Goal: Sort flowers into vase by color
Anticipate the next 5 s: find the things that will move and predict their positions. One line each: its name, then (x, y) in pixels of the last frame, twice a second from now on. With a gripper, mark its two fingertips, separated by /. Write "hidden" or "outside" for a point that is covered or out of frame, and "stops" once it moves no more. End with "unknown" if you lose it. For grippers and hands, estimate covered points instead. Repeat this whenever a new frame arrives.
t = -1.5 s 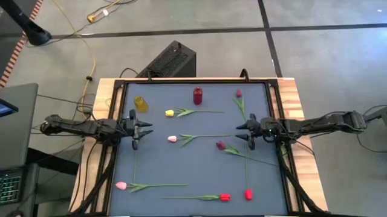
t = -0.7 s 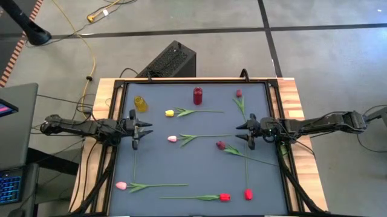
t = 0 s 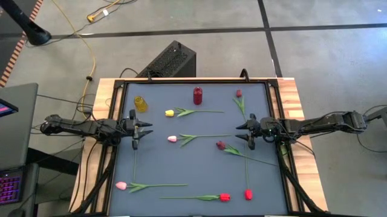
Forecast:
robot's left gripper: (153, 126)/(153, 131) (153, 126)/(153, 131) (153, 127)/(153, 132) (152, 123)/(153, 127) (156, 123)/(157, 128) (167, 124)/(168, 130) (184, 125)/(185, 130) stops
robot's right gripper: (235, 136)/(236, 129) (235, 136)/(236, 129) (235, 136)/(236, 129) (235, 135)/(235, 128) (233, 134)/(231, 125) (232, 133)/(230, 124) (239, 146)/(235, 137) (249, 152)/(249, 144) (251, 161)/(251, 152) (250, 162)/(250, 154) (251, 158)/(251, 158)

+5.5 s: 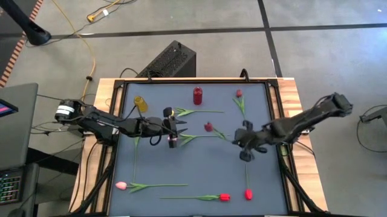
dark red tulip: (227, 139) (221, 113) (214, 88) (207, 63) (205, 65) (205, 71) (207, 84) (215, 114) (224, 145) stops
red glass vase: (198, 96) (198, 96) (198, 96) (198, 96) (198, 96) (198, 96) (198, 97) (200, 101) (203, 106) stops
robot's left gripper: (187, 123)/(187, 129) (187, 123)/(187, 129) (182, 117)/(183, 122) (182, 120)/(183, 125) (182, 122)/(183, 126) stops
robot's right gripper: (232, 143)/(232, 143) (211, 107)/(211, 107) (205, 73)/(205, 73) (201, 72)/(201, 72) (200, 76)/(200, 75) (200, 81)/(200, 80) (201, 88)/(202, 86) (206, 103)/(207, 97) (219, 113)/(222, 107) stops

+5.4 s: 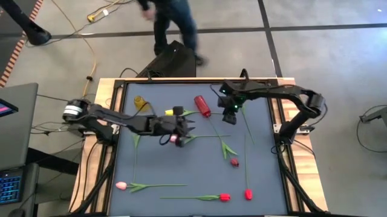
robot's left gripper: (195, 121)/(195, 126) (201, 104)/(200, 108) (200, 97)/(197, 104) (196, 95)/(195, 102) (200, 97)/(197, 103) (200, 97)/(198, 105) (199, 84)/(198, 93) (203, 94)/(199, 103) (205, 98)/(200, 107) (205, 103)/(199, 110) (202, 104)/(196, 110)
robot's right gripper: (223, 121)/(223, 115) (226, 118)/(227, 112) (227, 121)/(227, 114) (215, 114)/(217, 108) (216, 117)/(217, 111) (216, 117)/(217, 111) (216, 117)/(217, 111) (217, 118)/(219, 112) (218, 119)/(220, 113) stops

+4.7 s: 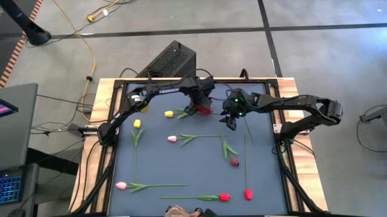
red glass vase: (203, 109) (202, 108) (202, 108) (203, 105) (204, 96) (212, 91) (222, 80) (223, 76) (202, 82) (199, 85) (199, 87)
robot's left gripper: (203, 104)/(197, 111) (202, 104)/(197, 110) (202, 103)/(197, 110) (201, 102)/(199, 108) (204, 96)/(202, 101) (211, 91)/(209, 97) (222, 76)/(223, 83) (221, 74)/(224, 81) (201, 78)/(206, 85) (197, 82)/(202, 88) (197, 86)/(203, 91)
robot's right gripper: (220, 121)/(221, 115) (221, 121)/(224, 115) (222, 123)/(225, 117) (223, 124)/(226, 118) (223, 120)/(226, 114) (224, 117)/(226, 110) (225, 116)/(227, 109) (224, 116)/(226, 108) (223, 115)/(224, 108) (219, 113)/(220, 106) (210, 96)/(213, 89)

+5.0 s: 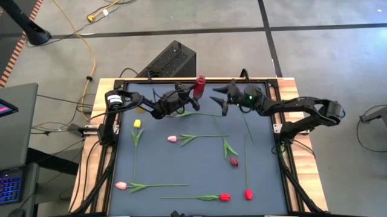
red glass vase: (199, 87) (200, 90) (200, 90) (200, 91) (201, 95) (203, 99) (203, 97) (203, 97) (203, 95) (204, 93) (201, 93)
robot's left gripper: (197, 86)/(203, 91) (199, 88)/(204, 94) (198, 88)/(203, 94) (198, 88)/(203, 95) (200, 91)/(204, 97) (202, 94)/(206, 101) (201, 93)/(206, 100) (201, 93)/(206, 100) (200, 92)/(205, 99) (190, 95)/(196, 105) (179, 105)/(185, 116)
robot's right gripper: (210, 96)/(213, 89) (204, 88)/(206, 80) (200, 87)/(202, 80) (205, 85)/(207, 79) (205, 95)/(206, 86) (205, 95)/(206, 85) (204, 96)/(205, 87) (204, 95)/(205, 88) (204, 93)/(205, 87) (205, 90)/(206, 85) (199, 90)/(200, 85)

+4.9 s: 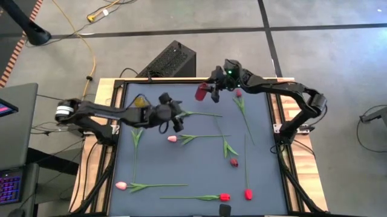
red glass vase: (202, 92) (195, 99) stops
robot's left gripper: (182, 102)/(187, 113) (176, 109)/(181, 119) (176, 110)/(182, 121) (176, 109)/(182, 120) (176, 109)/(181, 120) (176, 111)/(181, 123) (178, 112)/(182, 123) (179, 109)/(183, 120) stops
robot's right gripper: (201, 89)/(202, 84) (192, 96)/(193, 91) (192, 97)/(193, 91) (193, 98)/(194, 91) (193, 95)/(194, 88) (207, 109)/(207, 102) (232, 133)/(228, 125) (235, 135)/(227, 132) (233, 135)/(226, 135) (226, 140)/(220, 140) (229, 139)/(223, 139)

